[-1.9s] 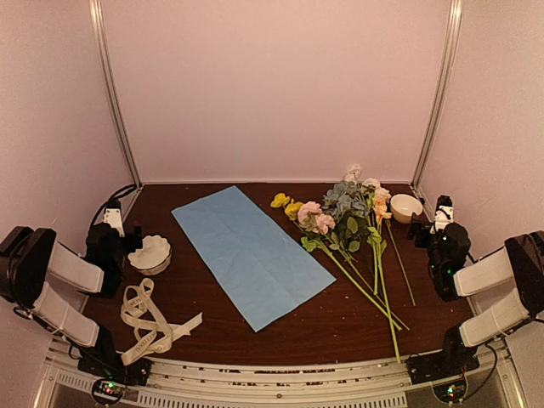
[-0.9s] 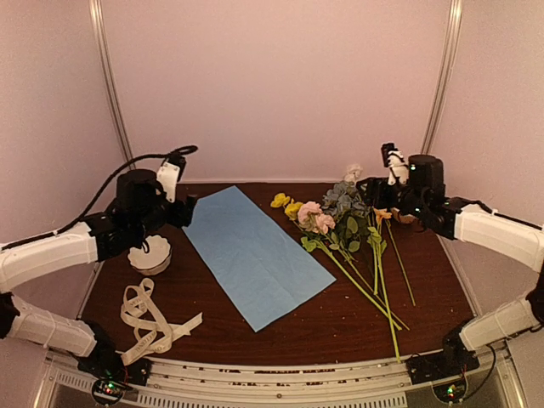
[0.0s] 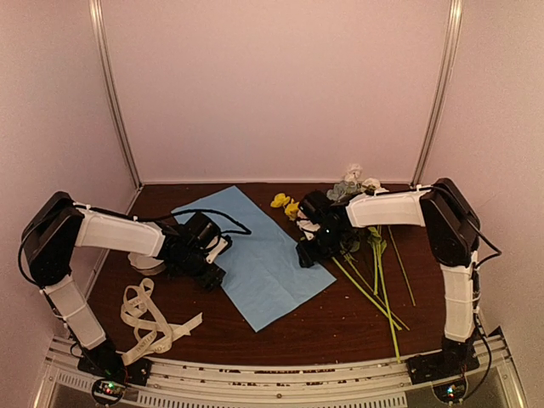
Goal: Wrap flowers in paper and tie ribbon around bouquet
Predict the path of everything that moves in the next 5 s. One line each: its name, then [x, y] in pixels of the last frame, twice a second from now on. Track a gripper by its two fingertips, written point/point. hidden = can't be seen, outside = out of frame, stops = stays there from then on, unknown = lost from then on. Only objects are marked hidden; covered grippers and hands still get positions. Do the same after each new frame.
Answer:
blue wrapping paper: [251, 255] [249, 255] [248, 242] [247, 229] [251, 221] [255, 218] [256, 218] [256, 217] [258, 215] [259, 213] [274, 224]
left gripper: [224, 273]/[211, 289] [224, 273]/[211, 290] [236, 281]/[228, 276] [248, 290]/[244, 262] [241, 300]/[245, 272] [245, 286]/[246, 270] [258, 280]/[251, 268] [257, 279]/[253, 270] [258, 278]/[255, 271] [260, 277]/[257, 272] [248, 267]/[246, 263]
right gripper: [298, 253]/[305, 267] [287, 269]/[289, 273] [277, 252]/[279, 255] [267, 234]/[269, 238] [265, 223]/[267, 226] [264, 223]/[266, 226] [265, 223]/[267, 226] [265, 223]/[267, 226] [266, 223]/[267, 226] [266, 223]/[268, 226] [285, 234]/[287, 237]

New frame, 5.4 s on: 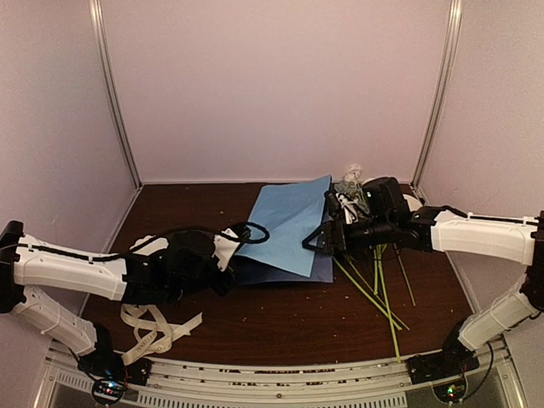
blue wrapping paper: [286, 234] [283, 244] [263, 221] [276, 223] [288, 241] [286, 251] [281, 255] [275, 261] [269, 267] [254, 271] [248, 272]
left gripper: [237, 259]/[235, 255] [228, 257]/[226, 253] [203, 248]/[202, 244] [193, 262]/[194, 255] [188, 279]/[189, 269] [180, 277]/[179, 267] [184, 270]/[183, 261] [200, 268]/[200, 261] [217, 267]/[216, 260] [206, 249]/[206, 243] [203, 237]/[205, 229]
right gripper: [302, 243]/[303, 247] [308, 243]/[310, 247] [307, 233]/[308, 236] [331, 229]/[333, 232] [349, 231]/[352, 235] [351, 237]/[353, 240] [345, 246]/[347, 249] [336, 259]/[338, 262] [328, 271]/[329, 275] [309, 296]/[314, 301] [348, 277]/[357, 282]

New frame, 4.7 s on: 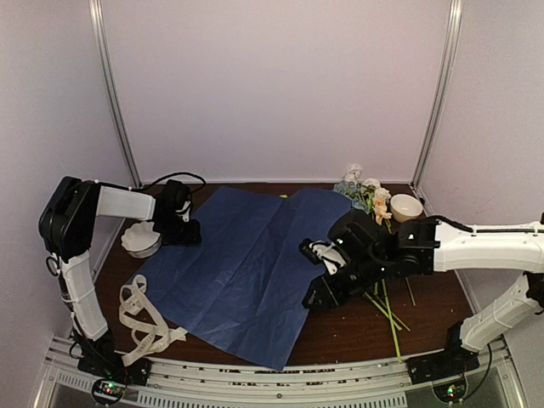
peach flower: [383, 259] [383, 259] [383, 259] [384, 259] [400, 235] [326, 143] [242, 226] [242, 239] stops
white roses with thin stem: [386, 225] [386, 225] [386, 225] [386, 225] [386, 225] [386, 225] [386, 225] [386, 225] [386, 225] [385, 216] [383, 203]
left gripper: [200, 243]/[199, 237] [207, 232]/[210, 223] [200, 209]/[209, 200] [201, 215]/[212, 206] [201, 217]/[212, 208] [196, 213]/[208, 202] [182, 205]/[194, 196] [185, 208]/[196, 199] [187, 212]/[198, 203] stops
right gripper: [303, 303]/[309, 309] [386, 254]/[399, 260] [380, 275]/[394, 277] [381, 275]/[390, 276] [398, 248]/[405, 250] [324, 172]/[327, 177] [237, 226]/[239, 231] [291, 223]/[300, 229] [369, 252]/[387, 251] [392, 248]/[407, 248] [397, 234]/[403, 235]

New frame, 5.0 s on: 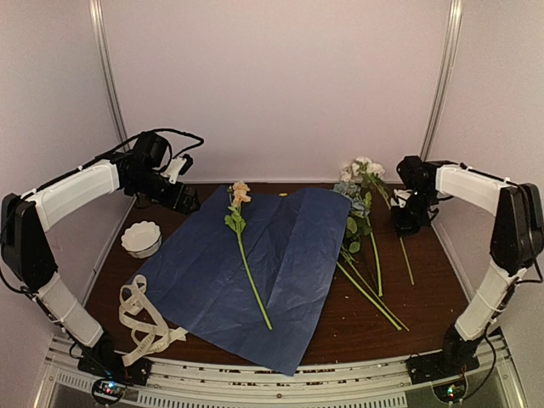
white roses with thin stem: [383, 202] [277, 181] [231, 214] [230, 245] stops
white flower with thick stem: [366, 219] [366, 219] [366, 219] [366, 219] [366, 219] [379, 196] [280, 128] [224, 121] [209, 157] [238, 232] [241, 236]
left gripper: [189, 214]/[200, 206] [189, 213]/[200, 204] [189, 213]/[201, 205] [190, 214]/[201, 205] [190, 214]/[201, 205] [190, 214]/[201, 205] [217, 191]/[220, 184] [224, 179]/[226, 173] [227, 190]/[231, 183] [234, 235]/[242, 223] [224, 232]/[230, 222]
right gripper: [397, 233]/[403, 235] [293, 226]/[297, 230] [271, 225]/[275, 232] [363, 228]/[375, 233] [372, 261]/[381, 262] [389, 229]/[395, 232] [298, 203]/[301, 207] [252, 207]/[255, 212] [267, 217]/[272, 223] [360, 221]/[369, 226] [362, 257]/[373, 258]

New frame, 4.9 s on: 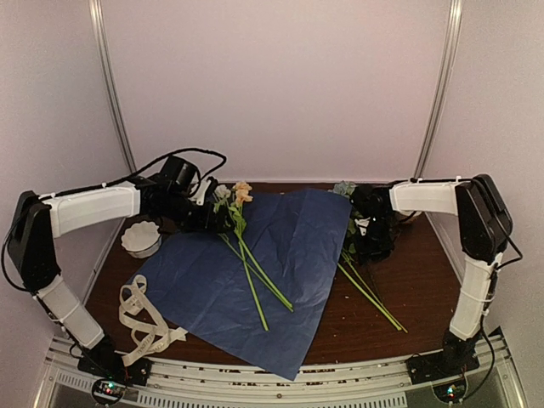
blue hydrangea: [351, 223] [365, 186] [313, 103] [219, 235] [193, 256] [200, 247] [207, 241] stops
pink flower: [339, 250] [339, 250] [339, 250] [339, 250] [339, 250] [341, 249] [356, 238] [355, 180] [285, 206] [243, 235] [243, 235]
left gripper: [225, 231]/[231, 221] [216, 235]/[224, 226] [211, 235]/[220, 225] [209, 235]/[219, 226] [207, 235]/[216, 226] [188, 241]/[196, 233] [198, 244]/[204, 236] [206, 240]/[211, 230] [203, 227]/[209, 218] [193, 224]/[201, 215] [188, 226]/[197, 216]
right gripper: [360, 261]/[371, 261] [379, 233]/[385, 235] [310, 171]/[313, 175] [253, 216]/[258, 225] [349, 251]/[360, 255] [350, 268]/[358, 269] [363, 259]/[369, 260] [363, 218]/[368, 220] [290, 219]/[294, 223] [291, 233]/[296, 242] [337, 279]/[346, 284]

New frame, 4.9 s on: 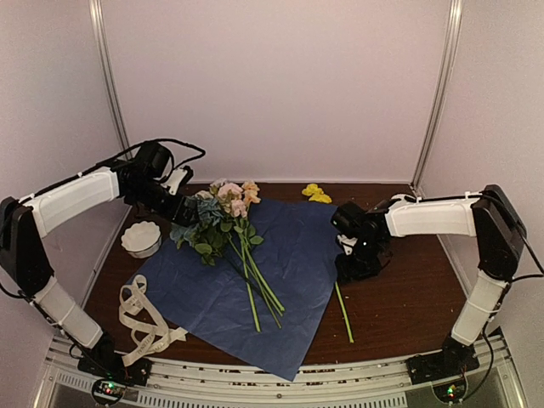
blue wrapping paper: [249, 276] [249, 276] [249, 276] [249, 276] [249, 276] [249, 276] [249, 276] [259, 275] [278, 274] [285, 275] [285, 275]
peach flower: [246, 242] [246, 242] [246, 242] [246, 242] [246, 242] [246, 242] [246, 242] [261, 242] [287, 242] [293, 241] [293, 241]
white roses with thin stem: [233, 243] [233, 243] [233, 243] [233, 243] [233, 243] [233, 243] [233, 243] [247, 243] [271, 243] [279, 242] [279, 242]
white flower with thick stem: [242, 234] [242, 234] [242, 234] [242, 234] [242, 234] [242, 234] [242, 234] [257, 234] [282, 235] [290, 235] [290, 235]
blue hydrangea: [210, 239] [210, 239] [210, 239] [210, 239] [210, 239] [210, 239] [210, 239] [224, 236] [246, 231] [252, 229] [252, 229]
pink flower: [243, 235] [243, 235] [243, 235] [243, 235] [244, 237] [244, 237] [244, 237] [259, 239] [284, 240] [291, 239] [291, 239]
yellow flower: [328, 252] [330, 251] [357, 186] [288, 184] [244, 212] [238, 221] [238, 221] [253, 222] [278, 222] [286, 221] [285, 221]
left gripper: [188, 227]/[197, 217] [188, 224]/[198, 214] [187, 225]/[197, 215] [188, 226]/[198, 216] [188, 233]/[199, 223] [188, 256]/[195, 247] [195, 268]/[200, 261] [205, 265]/[209, 259] [211, 258]/[217, 251] [208, 275]/[222, 263] [231, 306]/[251, 295]
right gripper: [337, 277]/[347, 282] [335, 288]/[341, 291] [360, 240]/[366, 243] [299, 236]/[304, 240] [289, 220]/[299, 223] [306, 200]/[325, 211] [298, 203]/[310, 211] [309, 211]/[313, 213] [347, 209]/[352, 212] [358, 219]/[366, 226] [315, 277]/[322, 285]

